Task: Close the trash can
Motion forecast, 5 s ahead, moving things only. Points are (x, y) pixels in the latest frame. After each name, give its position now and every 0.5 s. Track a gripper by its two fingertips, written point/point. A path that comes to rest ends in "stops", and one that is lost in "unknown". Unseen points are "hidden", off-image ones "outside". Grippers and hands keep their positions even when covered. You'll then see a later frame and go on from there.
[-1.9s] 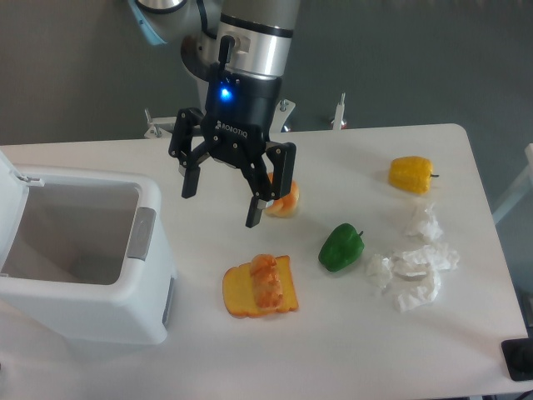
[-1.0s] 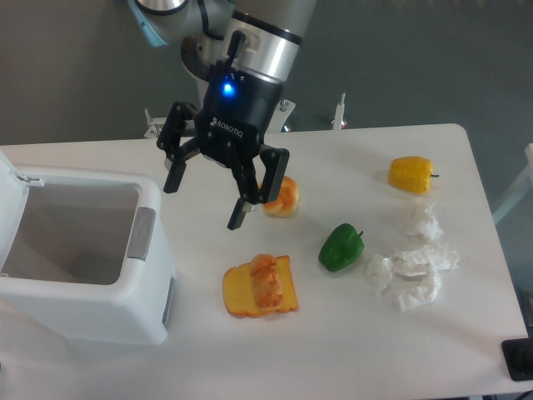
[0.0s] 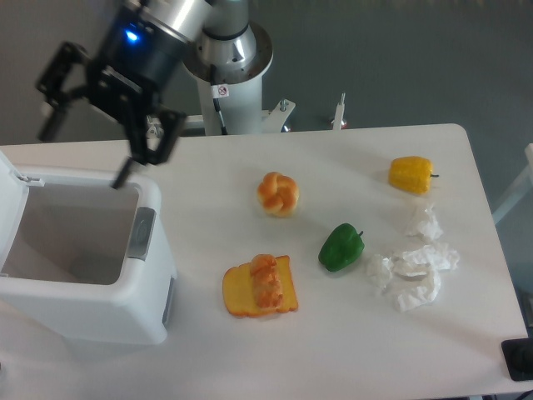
white trash can lid: (5, 204) (5, 204) (5, 204) (5, 204) (5, 204) (5, 202) (5, 193) (9, 189) (16, 195) (25, 204) (35, 213)
gripper: (102, 185)/(35, 140) outside outside outside outside outside outside outside outside (14, 178)/outside (51, 205)/outside

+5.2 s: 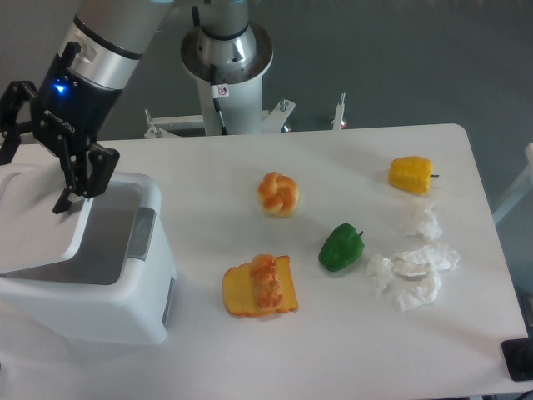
white trash can lid: (39, 217) (44, 219) (48, 220) (53, 221) (57, 223) (59, 224) (61, 225) (64, 226) stops
gripper: (59, 211)/(5, 167) (75, 212)/(20, 171) (79, 215)/(24, 174) (92, 220)/(37, 180) (94, 221)/(40, 182) (96, 222)/(42, 183) (98, 224)/(44, 186) (104, 226)/(49, 189) (105, 227)/(50, 191) stops

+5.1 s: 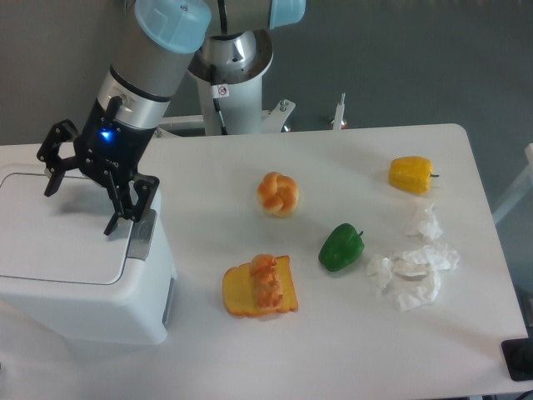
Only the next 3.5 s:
gripper: (107, 230)/(52, 195) (108, 230)/(53, 195) (108, 229)/(51, 195) (117, 230)/(57, 194) (186, 237)/(126, 204) (243, 231)/(183, 207) (270, 206)/(222, 180) (314, 193)/(272, 164)

